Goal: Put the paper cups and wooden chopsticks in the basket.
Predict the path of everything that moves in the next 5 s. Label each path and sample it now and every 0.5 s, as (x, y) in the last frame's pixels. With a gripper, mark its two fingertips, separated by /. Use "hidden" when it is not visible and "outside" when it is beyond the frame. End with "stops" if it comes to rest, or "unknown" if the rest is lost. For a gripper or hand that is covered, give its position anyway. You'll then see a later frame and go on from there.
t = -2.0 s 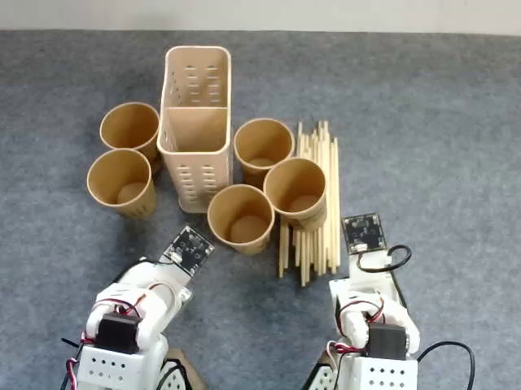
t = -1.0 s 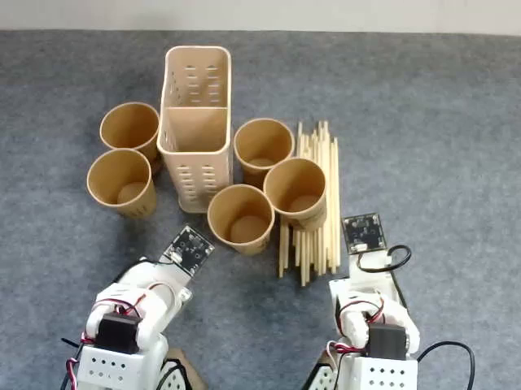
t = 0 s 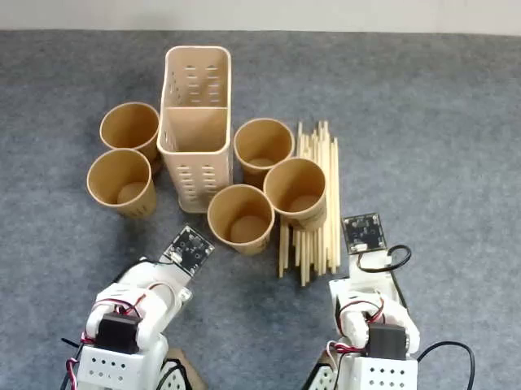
brown paper cup: (123, 184) (123, 184) (123, 184) (123, 184) (123, 184) (123, 184) (123, 184) (124, 183) (134, 176) (124, 147) (144, 120)
left gripper: (166, 276)/(173, 280) (166, 276)/(173, 280) (166, 276)/(173, 280) (164, 272)/(173, 278) (86, 214)/(114, 240) (47, 146)/(92, 148) (59, 159)/(103, 154) (83, 185)/(114, 179) (104, 177)/(115, 174) (93, 150)/(99, 149) (112, 127)/(125, 125)
right gripper: (357, 276)/(365, 275) (357, 276)/(365, 275) (357, 276)/(365, 275) (339, 256)/(360, 264) (360, 245)/(379, 253) (353, 255)/(370, 259) (352, 268)/(368, 269) (352, 273)/(368, 273) stops

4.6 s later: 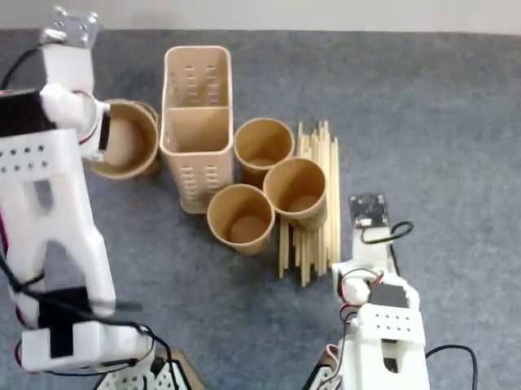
brown paper cup: (121, 140) (150, 115) (180, 90) (203, 72) (199, 79) stops
brown paper cup: (133, 139) (133, 139) (133, 139) (133, 139) (133, 139) (134, 140) (154, 123) (178, 102) (202, 81) (202, 75) (199, 73)
left gripper: (89, 145)/(95, 143) (118, 122)/(132, 121) (147, 99)/(169, 98) (149, 82)/(180, 79) (69, 94)/(112, 85) (98, 138)/(124, 133) (122, 130)/(142, 127) (146, 110)/(160, 108) (170, 89)/(178, 88) (108, 80)/(138, 68) (53, 109)/(100, 92)
right gripper: (352, 272)/(368, 272) (350, 273)/(366, 272) (348, 273)/(364, 273) (346, 274)/(362, 273) (346, 274)/(362, 273) (346, 274)/(362, 273) (346, 274)/(362, 273) (346, 274)/(362, 273) (346, 274)/(362, 273) (346, 272)/(363, 271) (342, 234)/(366, 232)

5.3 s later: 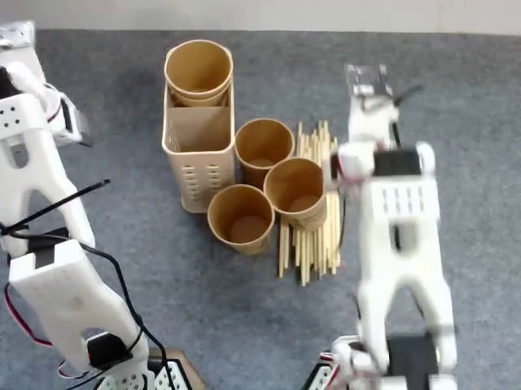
brown paper cup: (242, 219) (245, 219) (247, 219) (247, 219) (247, 219) (247, 219) (247, 219) (247, 219) (247, 219) (229, 231) (208, 234)
brown paper cup: (297, 193) (300, 202) (300, 227) (300, 232) (300, 232) (300, 232) (299, 232) (298, 232) (297, 232) (288, 239) (278, 241)
left gripper: (47, 157)/(91, 146) (59, 158)/(103, 148) (58, 156)/(102, 145) (58, 155)/(102, 144) (47, 152)/(91, 139) (42, 153)/(84, 140) (38, 155)/(80, 141) stops
right gripper: (335, 179)/(368, 175) (300, 172)/(327, 166) (315, 176)/(334, 170) (301, 188)/(325, 175) (266, 199)/(290, 184) (267, 190)/(294, 176) (278, 176)/(310, 164) (276, 187)/(305, 176) (265, 215)/(287, 204) (268, 213)/(283, 202) (251, 212)/(273, 199)

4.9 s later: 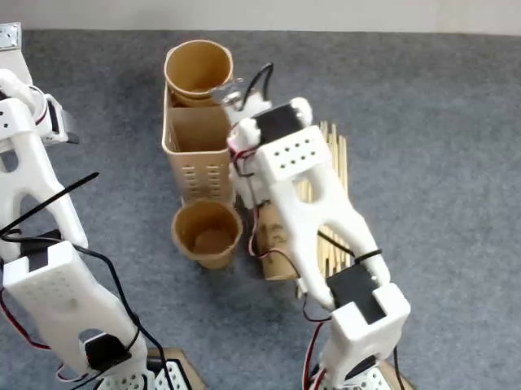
brown paper cup: (208, 234) (209, 233) (202, 170) (194, 106) (190, 55) (197, 55) (204, 55) (204, 58) (197, 64) (199, 70) (199, 70)
brown paper cup: (282, 240) (262, 245) (246, 247) (229, 249) (216, 251) stops
left gripper: (37, 156)/(78, 142) (34, 157)/(76, 143) (34, 159)/(75, 144) (34, 160)/(75, 146) (34, 162)/(74, 147) (32, 164)/(73, 149) (31, 167)/(71, 151) (48, 157)/(91, 145) (46, 154)/(90, 141) (46, 154)/(90, 141) (78, 172)/(116, 171)
right gripper: (256, 206)/(279, 193) (228, 237)/(249, 222) (226, 167)/(246, 155) (224, 97)/(243, 89) (223, 43)/(241, 38) (229, 53)/(242, 49) (234, 63)/(243, 60) (227, 70)/(262, 56) (210, 79)/(270, 51) (210, 85)/(269, 57) (248, 150)/(311, 122)

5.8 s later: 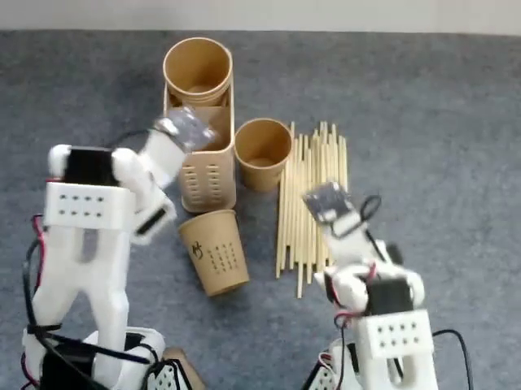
brown paper cup: (215, 251) (215, 251) (243, 270) (290, 327) (273, 334) (264, 338) (267, 336) (268, 334) (257, 340) (261, 348) (265, 349)
left gripper: (140, 207)/(169, 230) (189, 242)/(213, 269) (204, 264)/(221, 292) (215, 275)/(226, 310) (198, 250)/(215, 285) (197, 244)/(216, 278) (220, 264)/(235, 299) (235, 281)/(243, 300) (215, 250)/(224, 260) (209, 241)/(224, 264) (238, 299)/(244, 323)
right gripper: (322, 278)/(393, 249) (333, 282)/(406, 260) (333, 282)/(406, 260) (333, 282)/(406, 260) (327, 291)/(391, 242) (333, 288)/(396, 235) (359, 265)/(432, 245) (375, 252)/(455, 250) (373, 252)/(452, 249) (374, 252)/(454, 250) (383, 251)/(466, 253)

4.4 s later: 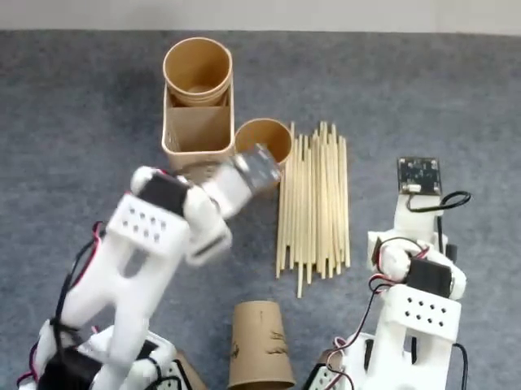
brown paper cup: (260, 348) (264, 349) (263, 347) (263, 348) (263, 348) (263, 347) (264, 347) (264, 347) (265, 346) (271, 341) (270, 323)
left gripper: (204, 229)/(220, 252) (232, 287)/(240, 311) (225, 243)/(232, 254) (236, 267)/(242, 296) (230, 269)/(237, 303) (218, 260)/(228, 294) (207, 250)/(218, 284) (193, 278)/(192, 332) (223, 299)/(208, 354) (242, 294)/(228, 350) (234, 260)/(230, 321)
right gripper: (372, 252)/(452, 249) (382, 251)/(463, 252) (383, 252)/(464, 255) (379, 253)/(461, 255) (377, 254)/(457, 255) (374, 255)/(454, 255) (372, 256)/(450, 255) (372, 255)/(451, 254) (373, 253)/(452, 253) (372, 254)/(451, 253) (367, 256)/(444, 253)

